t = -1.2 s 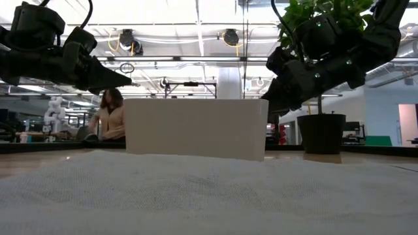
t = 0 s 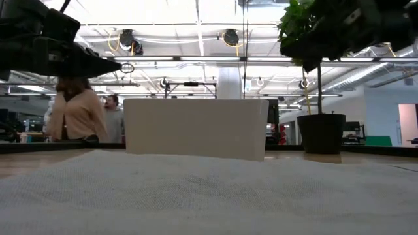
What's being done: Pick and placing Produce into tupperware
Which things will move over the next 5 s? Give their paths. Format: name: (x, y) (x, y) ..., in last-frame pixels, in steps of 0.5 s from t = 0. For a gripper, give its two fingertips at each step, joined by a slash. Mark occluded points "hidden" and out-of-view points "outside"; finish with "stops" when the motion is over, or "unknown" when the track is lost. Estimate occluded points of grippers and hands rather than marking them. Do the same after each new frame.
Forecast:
robot's left gripper: (122, 65)/(121, 65) (118, 65)/(117, 65) (117, 71)/(117, 71) (119, 74)/(119, 74) (118, 69)/(117, 69) (110, 69)/(109, 69) (107, 71)/(106, 71) stops
robot's right gripper: (280, 53)/(280, 53) (303, 49)/(303, 49) (313, 46)/(313, 46) (314, 49)/(314, 49) (317, 42)/(317, 42) (321, 39)/(321, 39) (324, 41)/(324, 41) (325, 40)/(325, 40) (326, 43)/(326, 43) (327, 38)/(327, 38) (327, 37)/(327, 37)

